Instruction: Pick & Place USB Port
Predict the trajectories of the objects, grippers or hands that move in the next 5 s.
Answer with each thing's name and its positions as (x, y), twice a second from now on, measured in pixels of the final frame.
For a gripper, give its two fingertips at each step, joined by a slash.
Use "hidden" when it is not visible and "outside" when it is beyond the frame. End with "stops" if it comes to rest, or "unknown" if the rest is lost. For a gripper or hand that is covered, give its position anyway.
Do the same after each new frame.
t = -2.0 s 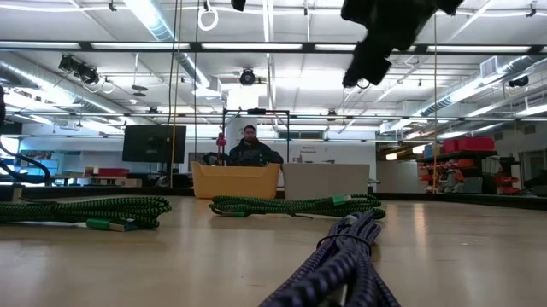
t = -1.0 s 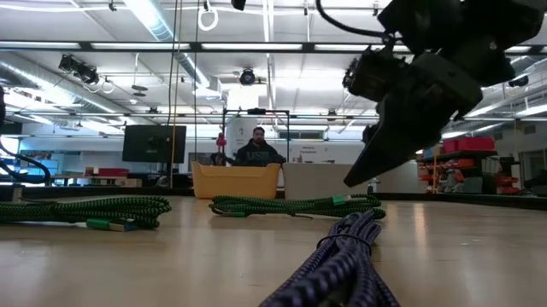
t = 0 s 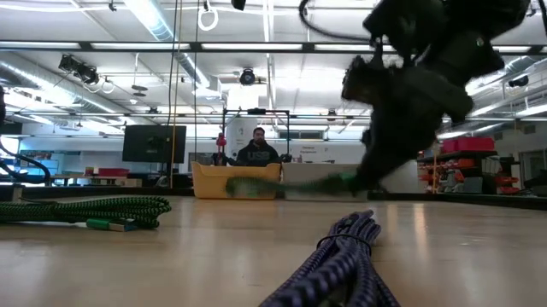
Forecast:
green braided USB cable: (304, 185) (330, 41) (359, 1) hidden hidden hidden hidden hidden (341, 4) (296, 51) (242, 112)
robot's left gripper: outside outside outside outside outside outside outside outside outside (282, 37)/(283, 37) (242, 100)/(243, 100)
robot's right gripper: (356, 191)/(356, 191) (346, 57)/(346, 57) outside outside outside outside outside outside outside outside outside

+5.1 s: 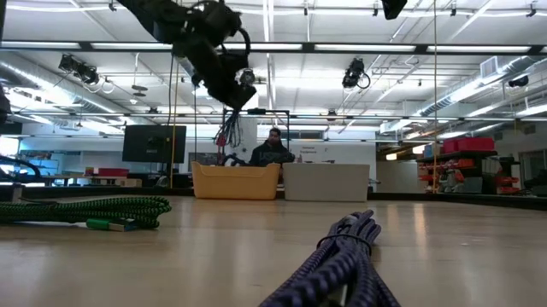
green braided USB cable: (231, 124) (226, 150) (224, 152) (224, 153) hidden hidden hidden hidden hidden hidden hidden
green braided USB cable: (84, 212) (84, 212) (84, 212) (84, 212) (84, 212) (84, 212) (84, 212) (84, 212) (84, 212) (84, 212) (108, 197)
robot's left gripper: (239, 108)/(240, 109) (240, 135)/(240, 135) (232, 141)/(232, 141) (232, 145)/(234, 146) (235, 142)/(239, 144) (197, 117)/(199, 115) (132, 78)/(126, 73) (58, 85)/(38, 80) (51, 159)/(30, 163) (60, 162)/(36, 165) (63, 198)/(18, 212)

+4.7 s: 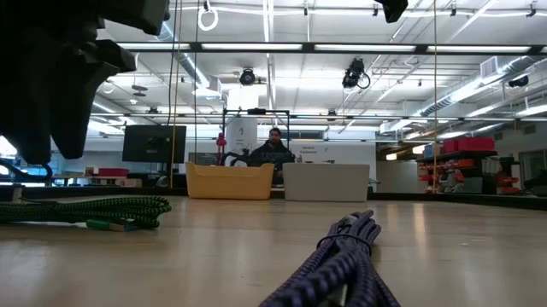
green braided USB cable: (84, 212) (124, 186) (164, 160) (203, 134) (260, 24) (290, 9) (281, 41) (260, 80) (239, 119) (229, 144) hidden
robot's left gripper: (72, 160)/(38, 165) (64, 208)/(21, 226) (52, 228)/(41, 232) (206, 143)/(205, 144) (279, 3)/(280, 3) outside (300, 36)/(301, 35) (275, 76)/(276, 76) (243, 120)/(243, 120) (228, 147)/(228, 147) (227, 147)/(231, 151)

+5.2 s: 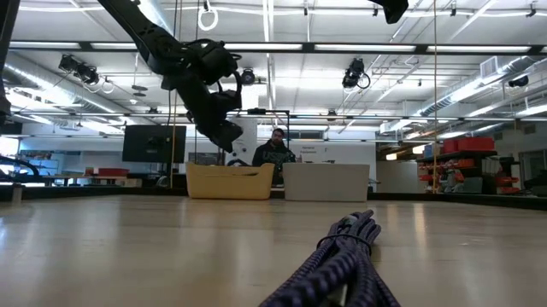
black cable: hidden hidden hidden hidden hidden hidden hidden hidden hidden (274, 73) (309, 42)
robot's left gripper: (227, 146)/(233, 151) (231, 103)/(234, 102) (186, 51)/(180, 38) (102, 23)/outside (26, 55)/outside outside outside outside outside (292, 92)/(292, 91) (314, 12)/(314, 11)

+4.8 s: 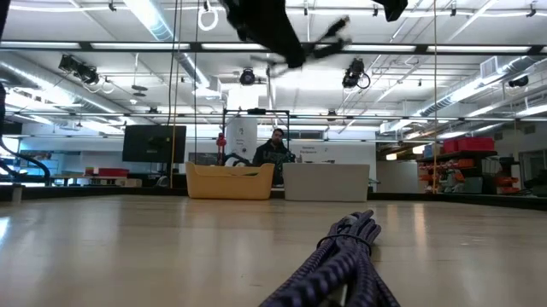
black cable: (308, 50) (310, 30) (312, 9) (323, 11) (340, 29) (356, 61) (348, 92) (339, 142) (330, 154) (325, 162) hidden
robot's left gripper: (304, 58)/(305, 57) outside outside outside outside stops
robot's right gripper: outside outside outside outside outside (365, 53)/(365, 54) (353, 86)/(353, 86) (343, 130)/(343, 130) (328, 155)/(328, 155) (326, 158)/(333, 159) (313, 147)/(322, 149)

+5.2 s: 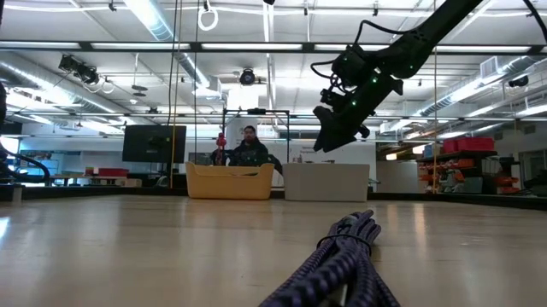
purple braided cable: (337, 266) (337, 266) (337, 266) (337, 266) (337, 266) (337, 266) (337, 266) (337, 266) (337, 266) (326, 263) (312, 259)
robot's left gripper: outside outside outside outside outside (299, 30)/(304, 15) (285, 115)/(296, 99) (297, 177)/(317, 155) (300, 220)/(323, 201) (324, 263)/(352, 243) (358, 274)/(365, 269)
robot's right gripper: (314, 148)/(323, 149) (308, 123)/(315, 128) (308, 90)/(308, 105) (333, 35)/(326, 57) (347, 1)/(338, 24) (350, 1)/(341, 24) outside/(339, 22) (345, 9)/(337, 29) stops

